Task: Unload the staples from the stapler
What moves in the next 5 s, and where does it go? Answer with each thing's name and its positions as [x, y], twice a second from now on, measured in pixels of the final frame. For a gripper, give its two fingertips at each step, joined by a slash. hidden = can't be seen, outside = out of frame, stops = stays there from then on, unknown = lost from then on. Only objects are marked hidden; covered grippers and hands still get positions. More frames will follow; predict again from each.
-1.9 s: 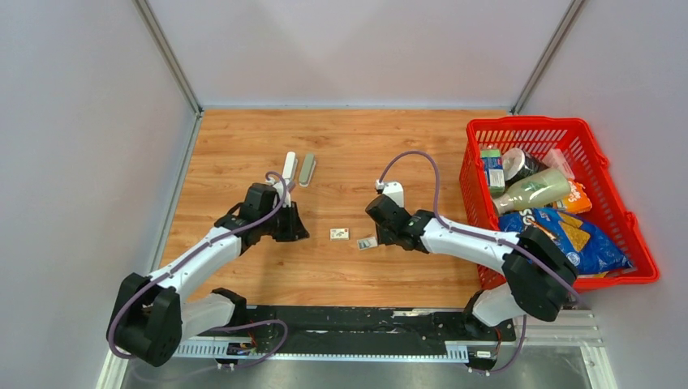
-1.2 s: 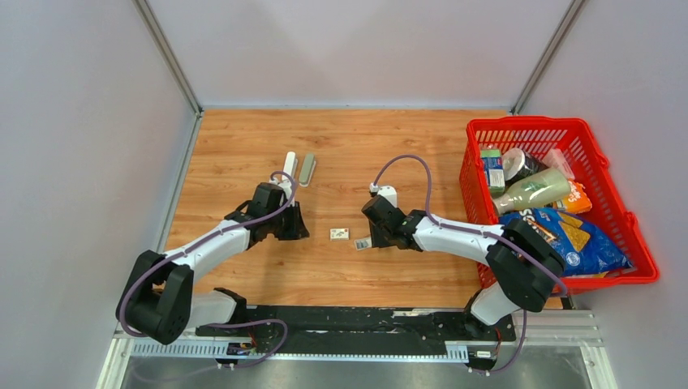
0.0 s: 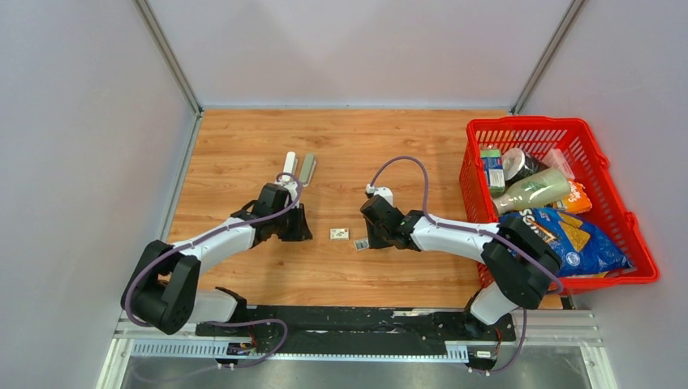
small tray of staples: [363, 244] [363, 241] [363, 238] [360, 234] [358, 232] [358, 231] [358, 231] [354, 230] [352, 231] [348, 232] [346, 232]
robot's left gripper: [308, 237]/[311, 237] [312, 237]/[315, 237] [317, 236]/[320, 236] [323, 234]/[325, 234] [326, 232]/[328, 232] stops
robot's right gripper: [370, 241]/[375, 240] [372, 242]/[373, 242] [372, 236]/[372, 236] [370, 234]/[370, 234] [365, 231]/[365, 231] [366, 231]/[366, 231] [369, 231]/[369, 231] [364, 229]/[364, 229] stops

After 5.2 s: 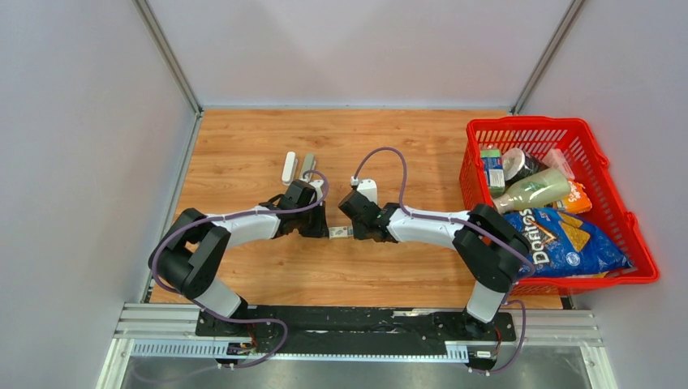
robot's left gripper: [329, 235]/[329, 235] [330, 235]/[330, 235] [331, 236]/[331, 236] [332, 237]/[332, 237] [332, 239]/[332, 239] [332, 239]/[332, 239] [333, 239]/[333, 239] [333, 239]/[333, 239] [322, 233]/[327, 234] [303, 217]/[323, 221] [288, 194]/[311, 200]
robot's right gripper: [361, 230]/[361, 230] [354, 233]/[354, 233] [351, 232]/[354, 232] [355, 229]/[359, 229] [362, 230]/[362, 230] [360, 230]/[360, 230] [353, 230]/[353, 230] [354, 231]/[355, 231] [361, 220]/[385, 216] [372, 209]/[406, 205] [389, 197]/[424, 195]

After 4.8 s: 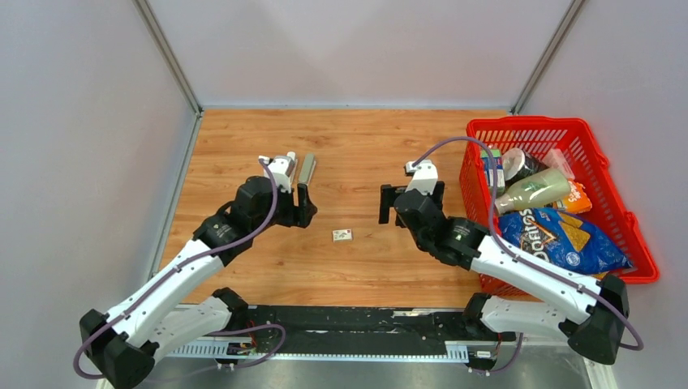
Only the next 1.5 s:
robot's left gripper: [294, 203]/[316, 208] [273, 188]/[297, 194] [252, 179]/[279, 186] [252, 179]/[279, 187]
robot's right gripper: [384, 202]/[419, 200] [397, 189]/[434, 189] [398, 177]/[436, 177] [395, 173]/[433, 172]

